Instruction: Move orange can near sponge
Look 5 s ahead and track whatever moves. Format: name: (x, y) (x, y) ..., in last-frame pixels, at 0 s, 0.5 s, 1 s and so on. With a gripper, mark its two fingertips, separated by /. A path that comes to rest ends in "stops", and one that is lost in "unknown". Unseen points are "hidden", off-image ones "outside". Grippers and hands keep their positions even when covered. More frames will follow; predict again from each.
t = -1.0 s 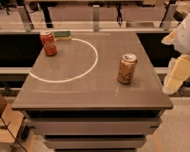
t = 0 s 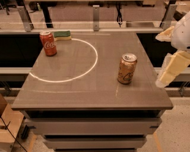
orange LaCroix can: (127, 69) (127, 69) (127, 69) (127, 69) (127, 68) (126, 67) (124, 64) (123, 60) (120, 53) (117, 52) (106, 45)
robot gripper with yellow fingers: (159, 84)/(156, 38) (154, 84)/(151, 38) (143, 80)/(144, 37) (128, 74)/(133, 37) (122, 74)/(129, 41) (119, 75)/(126, 47) (117, 69)/(122, 49) (114, 62)/(119, 47) (111, 53)/(116, 39) (109, 52)/(114, 38) (98, 43)/(104, 32)

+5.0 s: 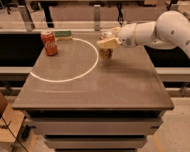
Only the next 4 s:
orange LaCroix can: (106, 45) (98, 37) (92, 34) (88, 35) (84, 35) (80, 35) (77, 34) (76, 33) (78, 34)
robot gripper with yellow fingers: (98, 43)/(104, 32) (90, 36)/(96, 25) (85, 33)/(90, 23) (80, 33)/(86, 24) (76, 33)/(82, 24) (72, 32)/(78, 24) (69, 31)/(75, 23) (66, 32)/(75, 21) (63, 37)/(81, 18)

